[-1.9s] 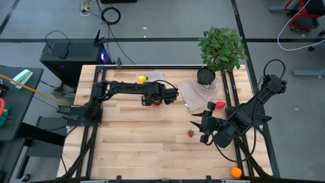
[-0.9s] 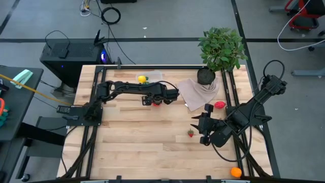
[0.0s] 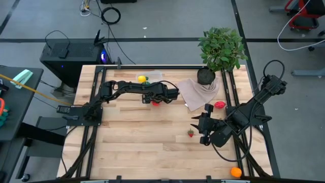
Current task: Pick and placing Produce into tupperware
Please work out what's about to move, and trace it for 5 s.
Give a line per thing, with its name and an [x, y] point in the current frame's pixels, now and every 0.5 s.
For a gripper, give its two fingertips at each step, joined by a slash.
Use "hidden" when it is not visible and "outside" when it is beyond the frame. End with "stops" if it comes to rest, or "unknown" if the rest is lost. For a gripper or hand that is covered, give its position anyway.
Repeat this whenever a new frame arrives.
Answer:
red toy apple: [156, 102] [156, 102] [156, 103] [157, 106] [157, 102] [156, 91] [155, 81] [155, 83] [154, 84] hidden [154, 84]
robot's left gripper: [151, 100]/[162, 99] [152, 100]/[161, 99] [153, 101]/[161, 100] [153, 104]/[161, 104] [154, 100]/[162, 100] [152, 87]/[161, 87] [150, 76]/[158, 76] [152, 67]/[158, 67] [157, 76]/[163, 77] [163, 88]/[166, 92] [171, 107]/[173, 110]

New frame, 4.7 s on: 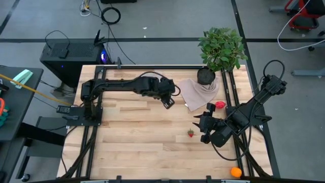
robot's left gripper: [165, 93]/[168, 96] [170, 116]/[172, 118] [160, 134]/[161, 136] [179, 142]/[179, 143] [198, 142]/[198, 143] [158, 111]/[158, 113] [152, 112]/[152, 114] [140, 101]/[140, 101] [140, 112]/[140, 112] [145, 119]/[145, 119] [144, 115]/[144, 115]
robot's right gripper: [193, 123]/[194, 117] [195, 122]/[196, 116] [195, 124]/[196, 119] [195, 124]/[196, 119] [195, 125]/[197, 119] [196, 126]/[197, 120] [196, 127]/[197, 121] [196, 127]/[197, 121] [190, 124]/[192, 119] [192, 123]/[194, 118] [190, 135]/[192, 128]

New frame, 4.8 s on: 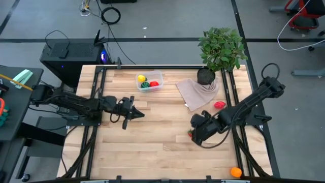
toy strawberry: [190, 133] hidden hidden hidden hidden hidden hidden hidden hidden [162, 104] hidden
robot's right gripper: [190, 133]/[193, 126] [187, 136]/[191, 127] [186, 131]/[192, 126] [189, 131]/[194, 127] [188, 131]/[193, 128] [187, 130]/[193, 127] [188, 132]/[192, 130] [189, 132]/[189, 132] [172, 117]/[172, 117] [155, 97]/[155, 97] [146, 83]/[146, 83]

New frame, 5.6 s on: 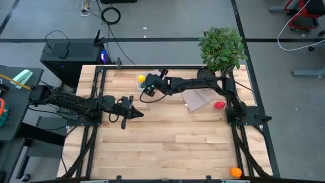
robot's right gripper: [151, 77]/[151, 77] [152, 81]/[154, 78] [153, 89]/[155, 85] [172, 116]/[173, 112] [198, 126]/[199, 122] [216, 119]/[217, 116] [224, 111]/[226, 108] [215, 116]/[216, 114] [203, 111]/[203, 110] [212, 106]/[213, 104] [217, 111]/[219, 104]

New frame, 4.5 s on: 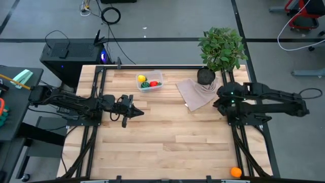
robot's right gripper: [212, 106]/[213, 104] [217, 111]/[219, 104] [216, 111]/[218, 104] [216, 113]/[217, 104] [217, 114]/[218, 104] [216, 111]/[219, 101] [217, 115]/[219, 104] [208, 111]/[209, 100] [202, 110]/[202, 99] [220, 114]/[219, 103] [221, 112]/[222, 100]

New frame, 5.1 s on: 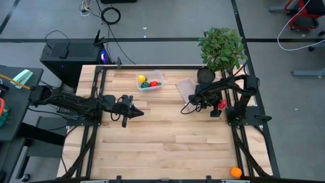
pink toy dragon fruit: [221, 104] [222, 105] [221, 106] [221, 106] [221, 107] [221, 108] [221, 109] [217, 111] [201, 110] [184, 110] [171, 110]
robot's left gripper: [144, 114]/[144, 114] [144, 114]/[144, 114] [144, 114]/[144, 114] [144, 114]/[144, 114] [144, 114]/[144, 114] [144, 114]/[144, 114] [144, 114]/[144, 114] [144, 114]/[144, 114] [144, 114]/[144, 114] [144, 114]/[144, 114] [141, 123]/[141, 123]
robot's right gripper: [221, 112]/[222, 100] [221, 113]/[221, 101] [221, 112]/[221, 101] [221, 111]/[221, 103] [219, 112]/[220, 105] [219, 114]/[218, 106] [221, 117]/[221, 106] [222, 116]/[221, 107] [220, 115]/[220, 108] [203, 118]/[204, 111] [165, 111]/[168, 103]

